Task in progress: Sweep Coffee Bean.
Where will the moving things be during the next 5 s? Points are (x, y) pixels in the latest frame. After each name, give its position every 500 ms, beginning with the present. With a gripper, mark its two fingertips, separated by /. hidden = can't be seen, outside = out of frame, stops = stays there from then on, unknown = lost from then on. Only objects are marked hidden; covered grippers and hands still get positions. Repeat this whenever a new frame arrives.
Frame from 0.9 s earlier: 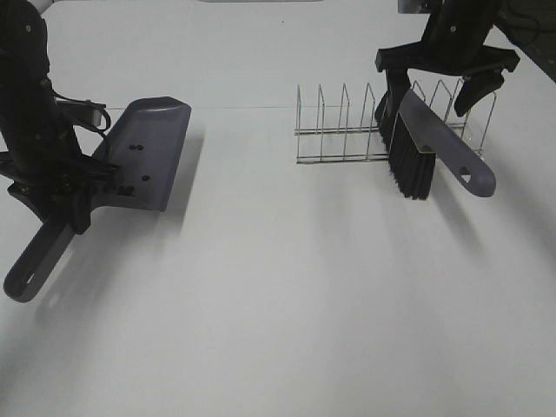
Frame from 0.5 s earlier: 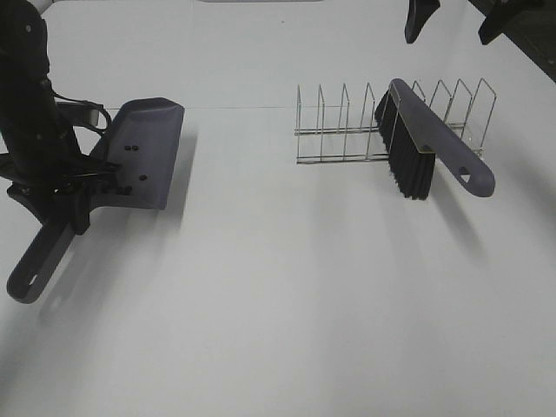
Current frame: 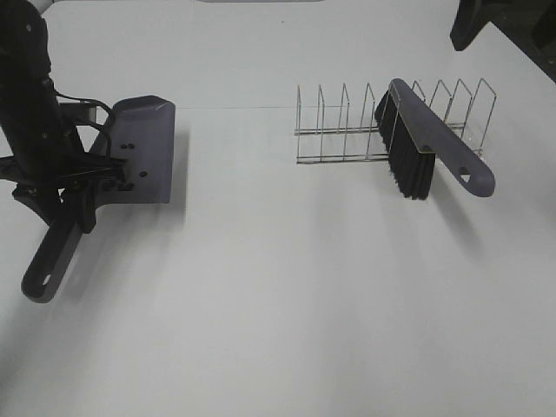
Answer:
dark grey dustpan: (116, 178) (127, 198) (130, 198) stops
left gripper: (54, 228)/(88, 232) (69, 243)/(101, 248) (72, 244)/(108, 247) (64, 248)/(135, 243) (24, 210)/(104, 211) (0, 171)/(70, 175) outside outside outside outside outside
right gripper: (458, 50)/(539, 49) (504, 123)/(554, 122) (533, 139)/(554, 137) (545, 148)/(554, 146) outside outside outside outside outside outside outside

